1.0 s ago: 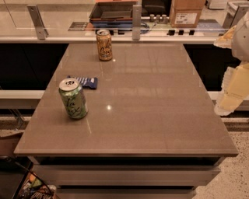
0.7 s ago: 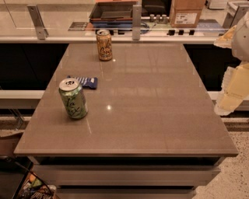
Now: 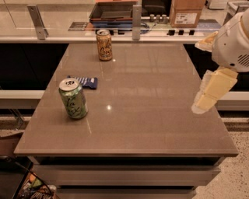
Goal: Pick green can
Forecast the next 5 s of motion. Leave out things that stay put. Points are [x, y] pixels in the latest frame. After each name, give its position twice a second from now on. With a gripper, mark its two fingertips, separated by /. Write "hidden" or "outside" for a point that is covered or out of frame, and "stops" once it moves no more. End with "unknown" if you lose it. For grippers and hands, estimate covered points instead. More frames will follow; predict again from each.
robot gripper: [194, 110]/[196, 45] [170, 111]/[177, 50] [152, 109]/[162, 53] [137, 108]/[148, 55] [128, 108]/[138, 56] [122, 109]/[131, 57] [114, 112]/[124, 60] [105, 116]/[115, 63] [93, 119]/[105, 68] [85, 124]/[97, 72] [77, 128]/[89, 76]

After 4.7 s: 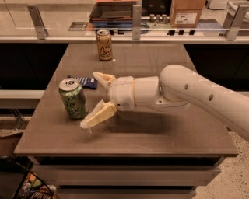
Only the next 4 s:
green soda can: [73, 99] [73, 99] [73, 99] [71, 102] [69, 103] [68, 104] [68, 101] [71, 94] [75, 82]
robot gripper: [82, 125]/[94, 74] [75, 129]/[87, 77] [69, 131]/[82, 78] [64, 118]/[74, 87] [61, 113]/[69, 91] [60, 114]/[68, 91] [61, 111]/[70, 88] [63, 104]/[73, 81] [67, 93]/[77, 70]

